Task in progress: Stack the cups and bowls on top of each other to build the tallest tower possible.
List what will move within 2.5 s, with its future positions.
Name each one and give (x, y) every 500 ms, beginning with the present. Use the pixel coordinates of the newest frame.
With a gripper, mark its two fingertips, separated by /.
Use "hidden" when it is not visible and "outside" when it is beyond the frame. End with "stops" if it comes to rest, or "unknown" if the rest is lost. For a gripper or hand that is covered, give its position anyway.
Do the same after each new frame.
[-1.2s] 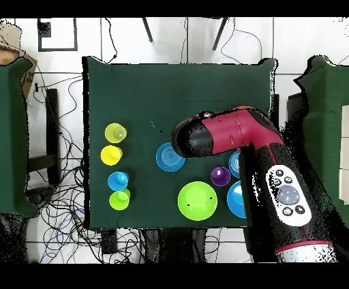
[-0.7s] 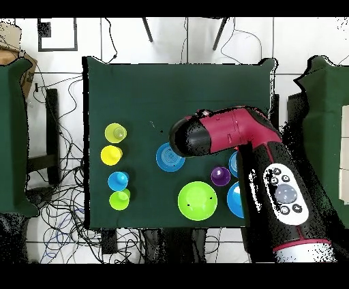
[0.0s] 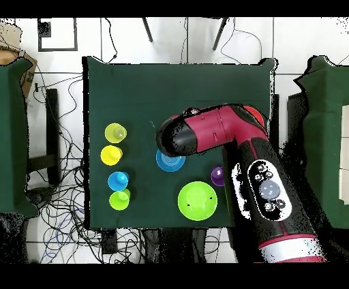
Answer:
robot gripper: (178, 134)/(194, 132) (187, 132)/(203, 130) (192, 135)/(208, 133) (194, 133)/(210, 131) (195, 132)/(211, 130) (201, 132)/(217, 129)

